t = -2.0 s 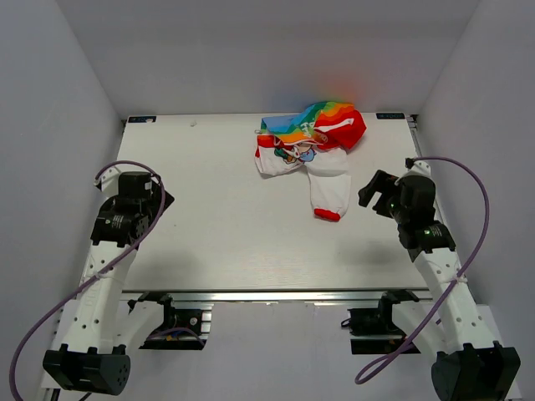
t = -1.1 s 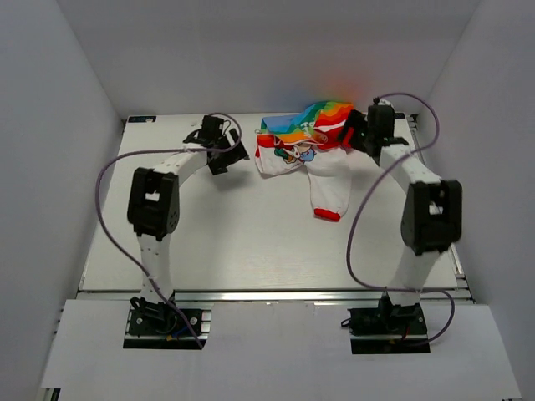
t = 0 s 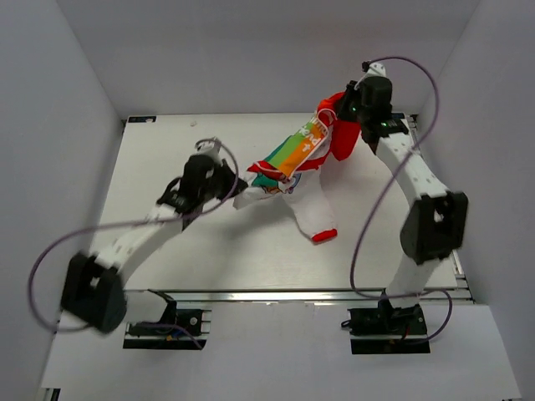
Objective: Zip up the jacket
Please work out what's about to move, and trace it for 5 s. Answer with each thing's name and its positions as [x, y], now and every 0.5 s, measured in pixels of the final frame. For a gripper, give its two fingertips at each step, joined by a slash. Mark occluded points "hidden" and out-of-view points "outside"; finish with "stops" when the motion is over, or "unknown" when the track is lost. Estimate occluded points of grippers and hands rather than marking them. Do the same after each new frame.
colorful hooded jacket: [306, 164] [308, 189] [295, 197] [293, 199] [293, 199] [294, 208] [292, 215] [291, 213] [290, 202] [289, 197] [289, 195]
robot's left gripper: [245, 185]/[245, 185] [213, 270]/[235, 259] [216, 221]/[242, 213] [245, 191]/[267, 188] [259, 200]/[259, 200] [221, 229]/[221, 229] [208, 261]/[232, 252] [224, 232]/[248, 227] [247, 165]/[260, 162] [270, 126]/[279, 123] [236, 165]/[259, 161]
robot's right gripper: [337, 105]/[338, 105] [321, 135]/[322, 135] [294, 169]/[316, 165] [310, 223]/[332, 228] [307, 228]/[307, 228] [341, 194]/[343, 195] [345, 221]/[370, 227] [349, 240]/[374, 247] [337, 232]/[360, 237] [332, 228]/[354, 233] [336, 228]/[359, 233]

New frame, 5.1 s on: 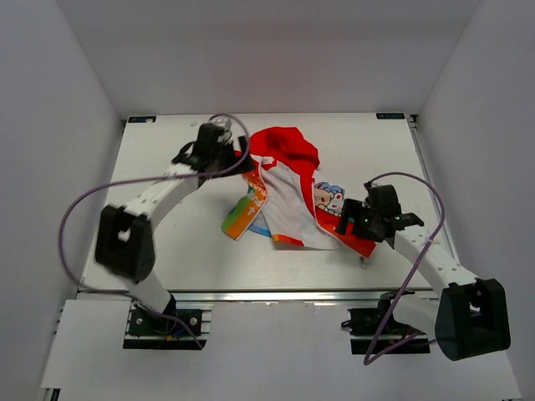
colorful hooded jacket: [288, 195] [288, 195] [288, 191] [286, 182] [278, 188] [272, 212] [272, 213] [273, 207] [275, 186] stops
robot's left gripper: [231, 172]/[254, 167] [208, 230]/[232, 223] [235, 227]/[239, 226] [244, 183]/[244, 183] [236, 216]/[236, 216] [243, 263]/[243, 263] [245, 264]/[245, 264] [260, 241]/[260, 241] [250, 210]/[250, 210] [234, 221]/[234, 221] [229, 227]/[229, 227]
robot's right gripper: [336, 230]/[359, 235] [354, 238]/[378, 247] [351, 243]/[359, 247] [324, 209]/[324, 209] [304, 254]/[304, 254] [305, 280]/[315, 279] [319, 280]/[339, 275] [310, 287]/[324, 278] [287, 265]/[301, 257] [274, 257]/[288, 247] [280, 259]/[293, 252]

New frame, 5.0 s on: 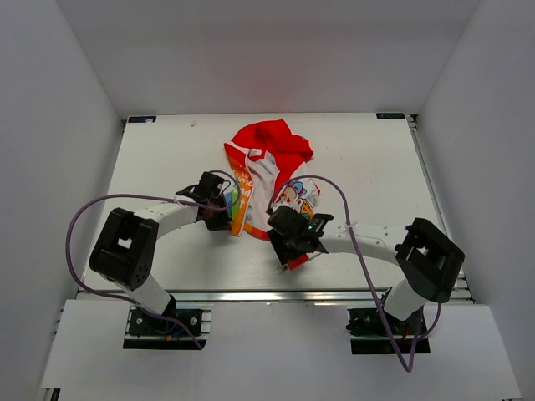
robot's left gripper: [229, 227]/[229, 227] [228, 227]/[228, 227] [228, 227]/[228, 227] [228, 228]/[228, 228] [214, 229]/[234, 223] [221, 223]/[246, 223] [222, 222]/[245, 225] [222, 229]/[241, 232] [230, 228]/[242, 230] [236, 230]/[236, 230] [240, 200]/[240, 200]
robot's right gripper: [280, 259]/[293, 252] [291, 266]/[302, 260] [287, 268]/[300, 260] [287, 266]/[298, 260] [291, 261]/[291, 261] [295, 246]/[295, 246] [298, 247]/[298, 247] [302, 250]/[302, 250] [305, 253]/[305, 253] [306, 249]/[306, 249] [293, 230]/[293, 230]

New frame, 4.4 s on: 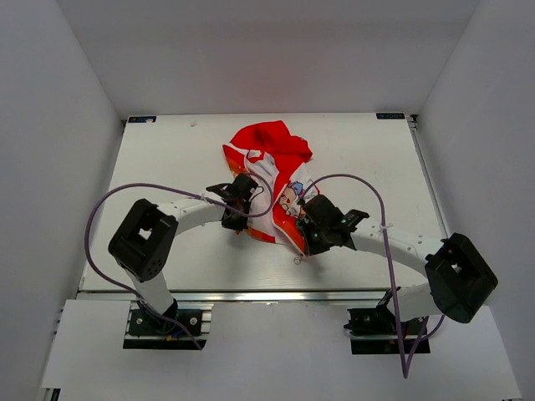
colorful hooded jacket: [273, 185] [270, 186] [267, 188] [265, 191] [264, 197] stops
robot's left gripper: [238, 229]/[238, 229] [236, 209]/[236, 209] [254, 203]/[254, 203] [247, 243]/[247, 243] [233, 262]/[246, 260] [227, 257]/[252, 255] [226, 258]/[253, 260] [229, 257]/[256, 258] [233, 257]/[258, 259] [255, 257]/[255, 257] [253, 253]/[253, 253]
robot's right gripper: [306, 251]/[306, 251] [298, 237]/[298, 237] [278, 209]/[278, 209] [285, 231]/[285, 231] [291, 243]/[291, 243] [292, 243]/[292, 243] [293, 243]/[293, 243] [294, 245]/[294, 245] [294, 244]/[294, 244] stops

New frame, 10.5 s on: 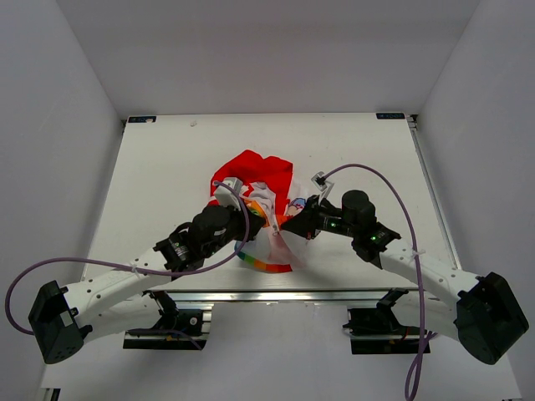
robot's left gripper: [264, 219]/[264, 219] [265, 219]/[265, 219] [264, 221]/[264, 221] [266, 222]/[266, 222] [268, 226]/[268, 226] [272, 235]/[272, 235] [273, 239]/[273, 239] [261, 241]/[268, 243] [257, 236]/[264, 237] [258, 233]/[263, 234] [261, 233]/[261, 233]
robot's right gripper: [281, 225]/[281, 225] [281, 224]/[281, 224] [281, 223]/[281, 223] [280, 221]/[280, 221] [279, 221]/[279, 221] [278, 222]/[278, 222] [279, 227]/[279, 227] [275, 230]/[275, 230] [272, 232]/[272, 232] stops

